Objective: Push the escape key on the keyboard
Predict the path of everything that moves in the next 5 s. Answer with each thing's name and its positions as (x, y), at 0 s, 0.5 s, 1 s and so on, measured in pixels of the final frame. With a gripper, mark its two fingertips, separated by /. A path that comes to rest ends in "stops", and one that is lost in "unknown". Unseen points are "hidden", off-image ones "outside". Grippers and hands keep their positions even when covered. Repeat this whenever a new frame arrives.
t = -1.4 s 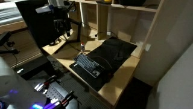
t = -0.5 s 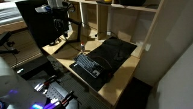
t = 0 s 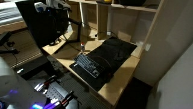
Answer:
black robot gripper: (58, 32)/(63, 35) (58, 31)/(63, 33) (58, 29)/(64, 32) (56, 27)/(63, 30) (53, 25)/(62, 28) (49, 22)/(62, 25) (46, 24)/(60, 25) (50, 22)/(63, 22) (45, 21)/(60, 22) (42, 21)/(58, 21) (44, 22)/(59, 22)

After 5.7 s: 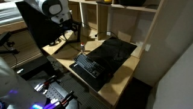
black robot gripper: (65, 37)/(75, 34) (66, 39)/(77, 35) (75, 42)/(85, 39) (74, 42)/(84, 39) (71, 42)/(81, 40) (71, 43)/(81, 41) (70, 43)/(81, 41) (70, 43)/(81, 41) (73, 47)/(83, 45) (78, 52)/(87, 51) (79, 52)/(88, 51)

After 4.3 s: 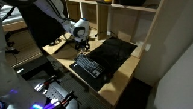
black robot gripper: (78, 52)/(87, 51) (79, 52)/(88, 51) (80, 51)/(89, 50) (80, 52)/(89, 51) (80, 52)/(89, 51) (80, 53)/(88, 52) (79, 53)/(88, 52) (79, 53)/(88, 52) (80, 53)/(89, 53) stops

